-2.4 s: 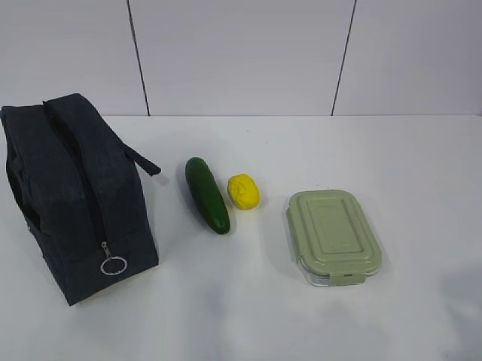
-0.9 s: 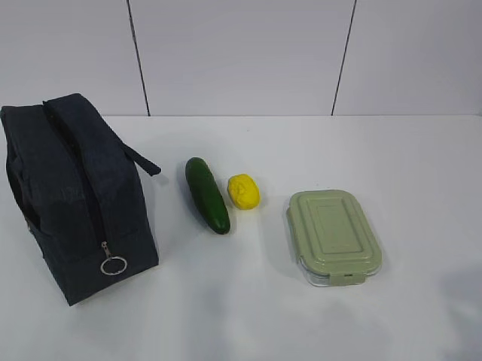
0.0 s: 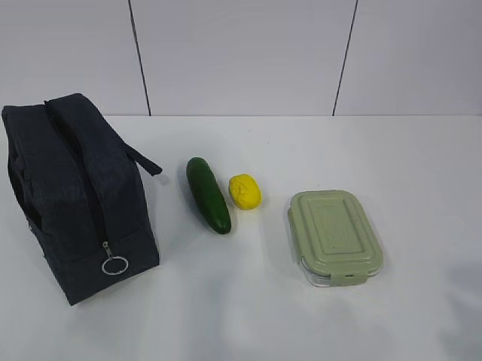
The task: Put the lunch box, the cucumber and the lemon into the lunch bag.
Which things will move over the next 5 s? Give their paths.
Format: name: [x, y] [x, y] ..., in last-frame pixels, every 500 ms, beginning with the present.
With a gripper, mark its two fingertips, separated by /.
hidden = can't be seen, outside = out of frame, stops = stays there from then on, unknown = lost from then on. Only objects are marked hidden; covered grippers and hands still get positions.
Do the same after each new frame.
robot's right gripper: outside outside [480, 205]/outside [433, 180]/[458, 183] [443, 158]/[459, 168] [423, 182]/[437, 196] [409, 179]/[422, 196] [427, 182]/[440, 200] [393, 201]/[407, 216] [383, 202]/[396, 218] [383, 207]/[395, 223]

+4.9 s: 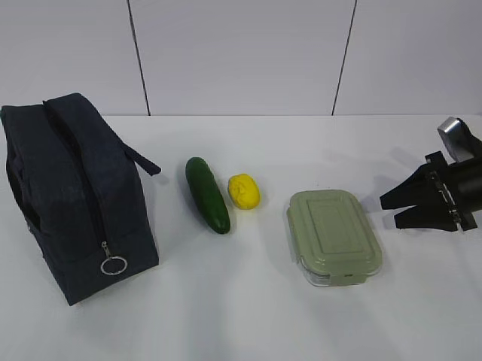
robot's right gripper: [383, 205]/[395, 221] [381, 211]/[393, 226] [380, 211]/[393, 227] [363, 216]/[376, 230] [358, 216]/[374, 232] [355, 221]/[371, 238] [352, 221]/[369, 240] [342, 224]/[359, 243] [343, 225]/[359, 242] [343, 225]/[357, 241] [343, 224]/[356, 239]

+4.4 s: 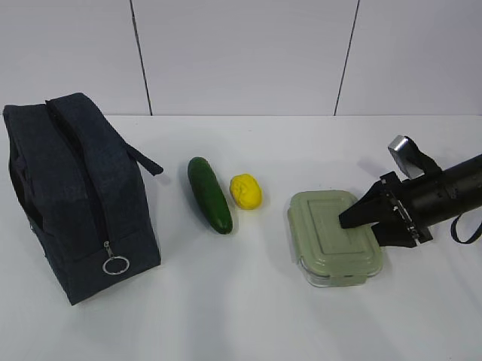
green-lidded lunch box: [334, 238] [331, 238] [330, 238] [330, 237] [329, 236] [328, 235] [328, 234] [328, 233] [327, 230] [328, 225] [332, 208]
robot's right gripper: [343, 225]/[358, 241] [343, 224]/[356, 239] [343, 224]/[355, 238] [343, 224]/[355, 237] [343, 223]/[354, 236] [342, 222]/[353, 235] [342, 222]/[353, 235] [342, 221]/[353, 235] [341, 219]/[353, 234] [343, 216]/[355, 231] [346, 196]/[358, 210]

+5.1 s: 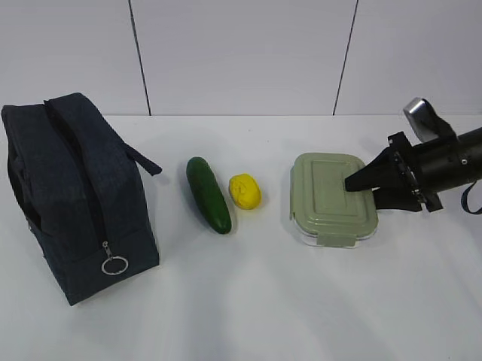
green-lidded lunch box: [334, 199] [340, 165] [340, 165] [340, 164] [340, 164] [340, 162] [332, 160] [305, 157] [292, 152] [257, 153] [236, 122]
navy lunch bag: [80, 200] [80, 200] [80, 200] [80, 200] [80, 200] [77, 200] [74, 201] [64, 199] [67, 205] [79, 208] [87, 210]
robot's left gripper: outside outside outside outside/[15, 103] [16, 154]/[44, 133] [20, 155]/[27, 149] [28, 153]/[28, 153] [19, 129]/[19, 129] [33, 147]/[34, 147] [52, 148]/[52, 148] [62, 148]/[62, 148]
robot's right gripper: [347, 188]/[359, 202] [354, 155]/[366, 169] [355, 153]/[367, 167] [355, 153]/[367, 168] [355, 152]/[366, 167] [354, 150]/[366, 165] [352, 149]/[364, 164] [320, 149]/[332, 165] [309, 141]/[320, 158] [276, 142]/[288, 159] [258, 115]/[269, 134]

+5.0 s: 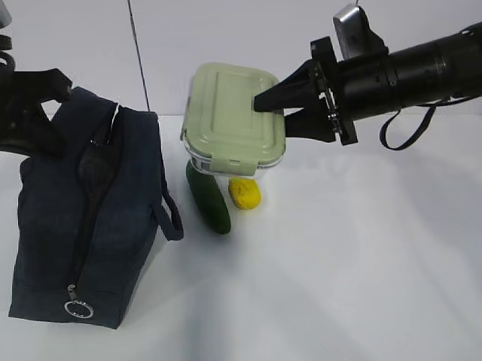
green-lidded lunch box: [234, 120] [204, 100] [191, 112] [178, 124] [175, 157] [160, 165] [144, 167] [134, 174] [128, 180] [131, 185] [144, 191]
navy lunch bag: [88, 211] [100, 200] [108, 201] [115, 202] [95, 207] [96, 208] [100, 208] [95, 213] [94, 215] [101, 211] [115, 209]
robot's left gripper: [63, 149]/[63, 149] [70, 141]/[70, 141] [93, 140]/[93, 140] [104, 139]/[104, 139] [115, 137]/[115, 137] [123, 134]/[123, 134] [127, 136]/[127, 136] [131, 137]/[131, 137] [149, 135]/[150, 135] [161, 132]/[161, 131] [166, 125]/[166, 125]
robot's right gripper: [255, 111]/[267, 130] [226, 89]/[239, 110] [207, 90]/[220, 113] [204, 110]/[218, 131] [198, 142]/[212, 161] [177, 158]/[192, 175] [153, 155]/[171, 167] [136, 167]/[155, 177] [130, 157]/[148, 165] [124, 167]/[142, 171] [124, 167]/[142, 171]

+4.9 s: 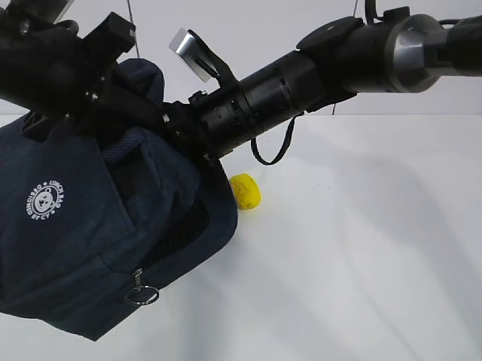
green-lidded lunch box: [137, 187] [178, 212] [198, 230] [170, 234] [143, 237] [106, 239] [107, 223] [92, 222] [85, 223] stops
navy lunch bag: [106, 208] [160, 219] [185, 226] [152, 221] [119, 217] [96, 219] [98, 202] [87, 201] [81, 203] stops
robot's left gripper: [166, 125]/[166, 125] [171, 126]/[171, 126] [166, 135]/[166, 135] [109, 131]/[109, 131] [69, 123]/[69, 123] [50, 122]/[50, 122] [56, 100]/[57, 100] [41, 104]/[41, 104] stops
robot's right gripper: [124, 167]/[142, 171] [126, 171]/[146, 174] [129, 174]/[149, 176] [110, 163]/[132, 167] [115, 154]/[138, 155] [161, 149]/[181, 147] [192, 162]/[210, 153] [195, 180]/[213, 171] [194, 181]/[213, 171] [193, 172]/[216, 158] [197, 194]/[219, 180]

